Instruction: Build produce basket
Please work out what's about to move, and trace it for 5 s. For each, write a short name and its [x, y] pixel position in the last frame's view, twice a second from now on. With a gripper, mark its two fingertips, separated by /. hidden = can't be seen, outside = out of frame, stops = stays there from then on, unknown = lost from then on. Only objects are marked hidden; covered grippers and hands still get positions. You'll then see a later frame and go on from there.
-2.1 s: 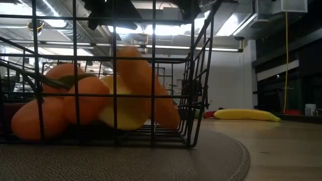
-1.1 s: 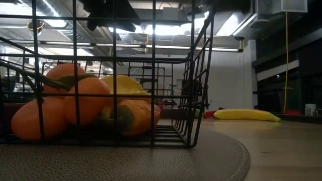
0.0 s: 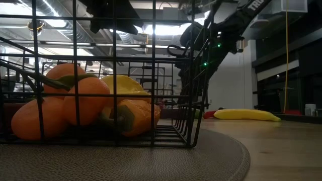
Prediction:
orange bell pepper: [133, 118] [133, 118] [133, 118] [133, 118] [133, 118] [133, 118] [133, 118] [133, 118] [133, 118] [131, 118] [124, 120]
purple eggplant: [174, 114] [174, 114] [174, 114] [174, 114] [174, 114] [176, 103] [181, 65] [182, 3] hidden [162, 28] [163, 106]
robot's right gripper: [177, 103]/[181, 103] [177, 104]/[180, 103] [175, 102]/[178, 102] [173, 101]/[178, 101] [177, 119]/[184, 117] [180, 116]/[182, 116] [188, 69]/[191, 71] outside/[194, 1] outside outside/[151, 15] outside/[150, 23]

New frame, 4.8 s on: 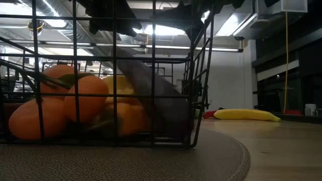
purple eggplant: [158, 98] [170, 119] stops
robot's left gripper: [137, 34]/[141, 29] [137, 34]/[141, 29] [137, 34]/[140, 30] [137, 33]/[141, 29] [128, 67]/[135, 64] [127, 92]/[138, 91] [128, 100]/[140, 99] [124, 110]/[137, 111] [131, 113]/[136, 113] [143, 101]/[143, 101] [149, 72]/[152, 72]
robot's right gripper: outside/[150, 23] outside/[160, 16] outside/[195, 10] outside/[210, 17] [212, 3]/[213, 23] [214, 4]/[215, 24] [214, 4]/[215, 24] [214, 5]/[215, 24] [216, 8]/[216, 27] [217, 10]/[219, 29] [217, 11]/[219, 30]

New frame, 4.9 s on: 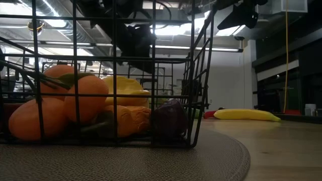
green grape bunch: [152, 101] [152, 102] [152, 102] [157, 68] [162, 4] [145, 7] [128, 9] [124, 19] [119, 30] [115, 37] [113, 39]
robot's left gripper: [151, 71]/[153, 71] [141, 96]/[149, 97] [140, 118]/[147, 119] [158, 90]/[159, 89] [154, 6]/[154, 5] [122, 13]/[121, 9] [120, 19]/[119, 14] [123, 33]/[122, 28] [123, 35]/[121, 25] [102, 27]/[93, 9] [104, 41]/[91, 32]
robot's right gripper: [218, 11]/[219, 30] [217, 11]/[219, 30] [217, 11]/[219, 30] [218, 12]/[220, 31] [220, 14]/[221, 32] [220, 14]/[221, 32] [220, 14]/[221, 32] stops

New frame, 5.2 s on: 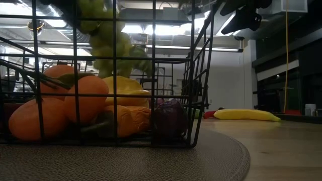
green grape bunch: [112, 40] [121, 39] [111, 48] [101, 57] [91, 65] stops
robot's left gripper: [96, 38]/[80, 25] [107, 32]/[96, 19] [100, 53]/[89, 45] [71, 71]/[54, 68] [69, 51]/[49, 39] outside outside outside [96, 10]/outside [84, 10]/outside [84, 10]/outside
robot's right gripper: [221, 16]/[223, 34] [221, 16]/[223, 34] [221, 16]/[223, 34] [221, 17]/[223, 34] [221, 17]/[223, 34] [221, 17]/[223, 34] [218, 18]/[222, 35] [211, 26]/[219, 38] [216, 44]/[226, 52] [211, 39]/[220, 49] [210, 39]/[219, 48]

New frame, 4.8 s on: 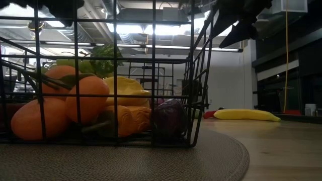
green cucumber: [185, 114] [185, 114] [185, 114] [185, 113] [185, 112] [184, 111] [179, 85] [166, 20] [161, 11] [153, 36] [146, 61]
robot's left gripper: [84, 2]/outside [85, 23]/[72, 12] [87, 41]/[75, 31] [86, 46]/[75, 37] stops
robot's right gripper: [210, 39]/[220, 48] [210, 41]/[219, 49] [210, 49]/[218, 54] [191, 66]/[198, 69] [184, 99]/[191, 99] [186, 118]/[192, 116] [181, 80]/[183, 80] [170, 28]/[164, 32] [151, 6]/[145, 8] [147, 1]/[137, 6] [194, 25]/[202, 16]

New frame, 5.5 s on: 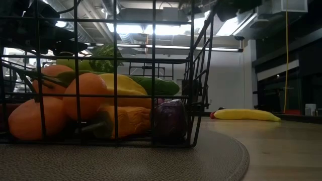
yellow banana: [246, 115] [246, 115] [246, 115] [248, 114] [242, 114] [232, 115] [227, 116] stops
robot's right gripper: [226, 19]/[239, 13] [223, 68]/[233, 67] [227, 105]/[235, 103] [238, 116]/[242, 111] [235, 117]/[237, 113] [213, 98]/[211, 100] [239, 94]/[229, 96] [228, 97]/[223, 94] [213, 97]/[210, 95] [222, 111]/[214, 109] [224, 114]/[216, 112]

